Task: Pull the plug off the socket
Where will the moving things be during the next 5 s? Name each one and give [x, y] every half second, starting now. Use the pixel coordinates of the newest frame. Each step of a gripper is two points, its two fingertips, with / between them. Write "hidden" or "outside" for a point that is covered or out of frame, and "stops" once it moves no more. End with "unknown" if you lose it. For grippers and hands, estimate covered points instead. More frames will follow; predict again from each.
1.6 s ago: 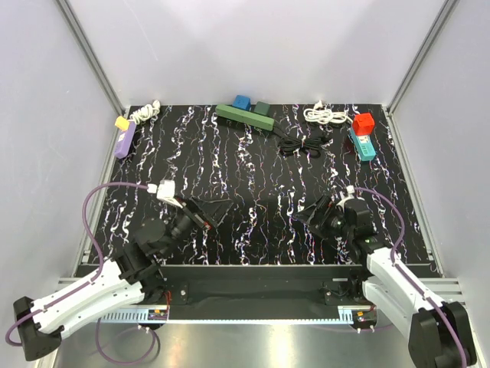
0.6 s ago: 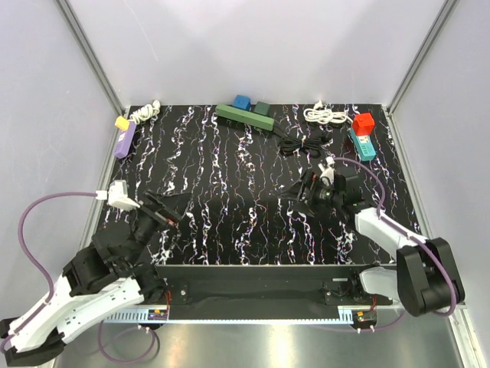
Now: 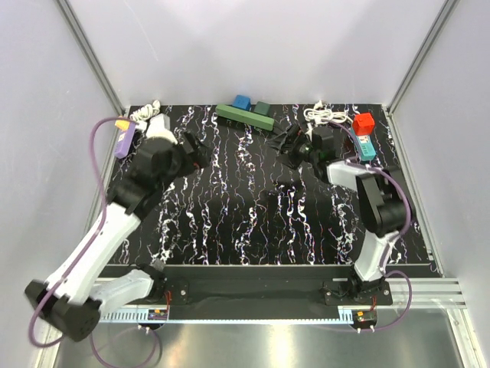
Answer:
purple power strip: [125, 140] hidden hidden [125, 140] [125, 140] [125, 140] [125, 140] [131, 141] [152, 156] [173, 177] [175, 180]
yellow plug: [122, 123] hidden hidden [122, 123] [122, 123] [122, 123] [122, 123] [126, 123] [146, 138] [167, 158] [173, 161]
robot's left gripper: [187, 160]/[212, 151] [191, 148]/[210, 137] [141, 156]/[158, 140] [117, 167]/[135, 153] [109, 167]/[129, 156] [108, 159]/[127, 149] [115, 154]/[127, 147] [122, 154]/[133, 148] [158, 170]/[169, 165] [169, 196]/[180, 190] [163, 189]/[181, 179]
robot's right gripper: [266, 144]/[276, 157] [261, 140]/[271, 147] [258, 147]/[262, 152] [257, 148]/[260, 153] [258, 147]/[261, 150] [263, 144]/[266, 146] [267, 142]/[270, 144] [272, 142]/[276, 144] [272, 144]/[276, 145] [240, 148]/[249, 147] [204, 161]/[216, 158]

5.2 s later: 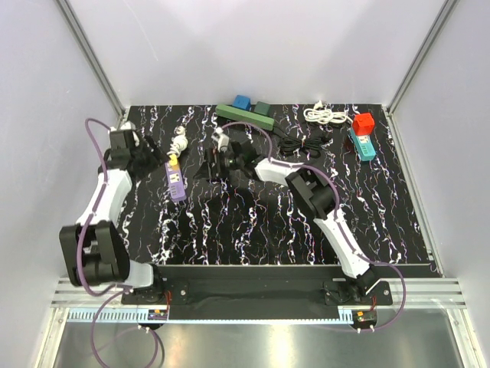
robot's left gripper: [155, 169]/[169, 159] [162, 163]/[175, 154] [166, 167]/[177, 160] [167, 166]/[176, 160] [169, 163]/[174, 160] stops
robot's right gripper: [195, 179]/[206, 177] [189, 178]/[196, 178] [181, 179]/[191, 179] [180, 178]/[190, 178] [179, 177]/[187, 178] [179, 178]/[185, 180] [176, 182]/[181, 184] stops

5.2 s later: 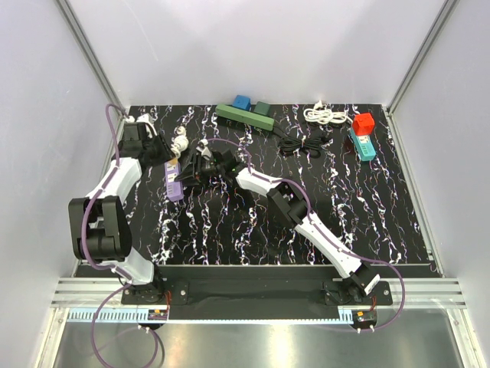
yellow plug: [171, 160] [166, 156] [161, 154] [176, 154] [218, 197] [248, 234] [242, 245] [237, 243] stops
robot's left gripper: [167, 158]/[174, 156] [162, 157]/[168, 154] [157, 153]/[163, 151] [166, 155]/[173, 152] [211, 196]/[217, 194] [244, 233]/[248, 233] [238, 245]/[242, 245] [231, 241]/[236, 241] [219, 241]/[233, 241] [209, 218]/[226, 218] [199, 164]/[224, 162]
robot's right gripper: [177, 182]/[180, 186] [177, 181]/[180, 185] [175, 176]/[185, 180] [197, 176]/[214, 176] [249, 199]/[271, 201] [262, 205]/[284, 208] [261, 204]/[283, 208] [262, 204]/[284, 208] [261, 205]/[283, 207] [254, 201]/[274, 203] [252, 147]/[272, 154]

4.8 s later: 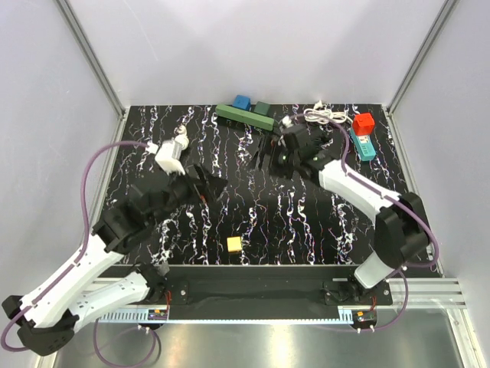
robot's left gripper: [203, 181]/[227, 181] [201, 145]/[224, 140] [227, 128]/[247, 122] [227, 126]/[246, 124] [213, 137]/[231, 134] [210, 144]/[228, 141] [207, 142]/[225, 139] [206, 141]/[224, 138] stops
robot's right gripper: [248, 168]/[269, 173] [261, 118]/[278, 128] [266, 124]/[279, 134] [278, 120]/[293, 128] [267, 117]/[280, 127] [266, 120]/[277, 134] [266, 115]/[274, 131] [267, 110]/[280, 119] [272, 117]/[283, 118] [265, 125]/[277, 124] [261, 130]/[273, 128]

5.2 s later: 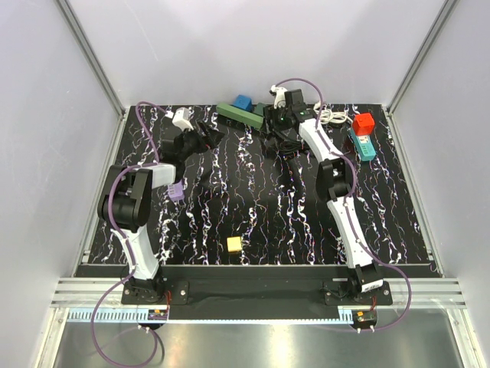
green power strip: [244, 117] [244, 118] [242, 117] [235, 125] [244, 139] [253, 149] [254, 154] [253, 157] [255, 162] stops
blue cube plug: [243, 103] [243, 103] [243, 103] [237, 109] [245, 123] [253, 134] [254, 139] [253, 141] [247, 145] stops
dark green cube plug: [262, 110] [262, 111] [261, 112] hidden [266, 143] [269, 147] [271, 152] [270, 155] [265, 159] stops
robot's left gripper: [208, 138]/[223, 134] [207, 136]/[222, 132] [206, 136]/[220, 131] [206, 138]/[219, 134] [207, 135]/[213, 133] [220, 125]/[221, 124] [238, 131]/[239, 130] [239, 136]/[239, 136] [239, 140]/[239, 139] stops
robot's right gripper: [261, 130]/[273, 127] [260, 132]/[272, 126] [260, 130]/[267, 126] [252, 138]/[257, 133] [265, 160]/[268, 154] [275, 168]/[278, 162] [275, 174]/[277, 168] [275, 174]/[278, 169] [269, 183]/[285, 167] [277, 151]/[302, 146] [262, 161]/[282, 152]

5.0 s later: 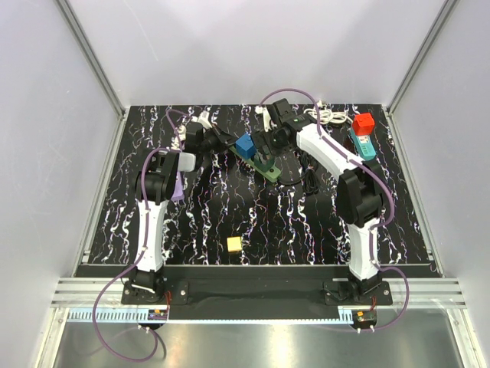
blue cube plug: [246, 146] [246, 146] [246, 146] [245, 146] [244, 146] [245, 145] [247, 144] [254, 140] stops
robot's left gripper: [239, 140]/[239, 140] [239, 140]/[239, 140] [239, 141]/[239, 141] [239, 141]/[239, 141] [240, 141]/[240, 141] [238, 140]/[242, 137] [229, 153]/[233, 146] [245, 161]/[247, 156] [251, 163]/[255, 156] stops
robot's right gripper: [262, 162]/[282, 153] [259, 167]/[276, 156] [259, 165]/[272, 156] [258, 165]/[271, 157] [255, 165]/[268, 157] [255, 164]/[269, 157] stops

